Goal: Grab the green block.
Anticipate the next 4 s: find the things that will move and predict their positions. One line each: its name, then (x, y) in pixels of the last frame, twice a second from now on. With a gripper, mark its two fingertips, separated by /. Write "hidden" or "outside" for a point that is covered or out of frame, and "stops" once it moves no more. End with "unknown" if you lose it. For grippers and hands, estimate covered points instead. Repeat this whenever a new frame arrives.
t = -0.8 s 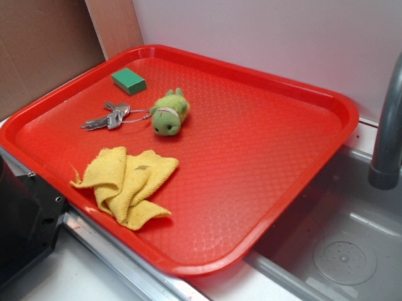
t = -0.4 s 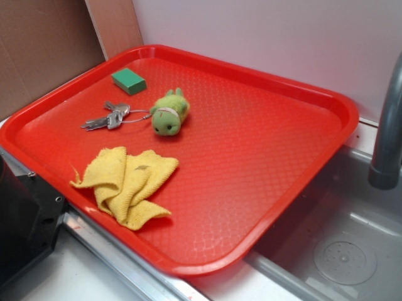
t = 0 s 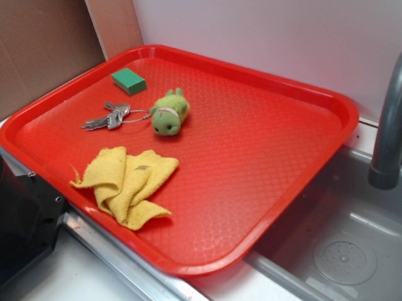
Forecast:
green block: (129, 81) (129, 81) (129, 81) (129, 81) (129, 81) (129, 81) (128, 83) (117, 70) (102, 44)
robot's right gripper: outside (36, 30)/(88, 14) (75, 63)/(115, 43) (100, 68)/(134, 50) (102, 77)/(135, 60) (106, 89)/(137, 72) (112, 90)/(136, 79) (106, 59)/(137, 54) (110, 40)/(141, 45)

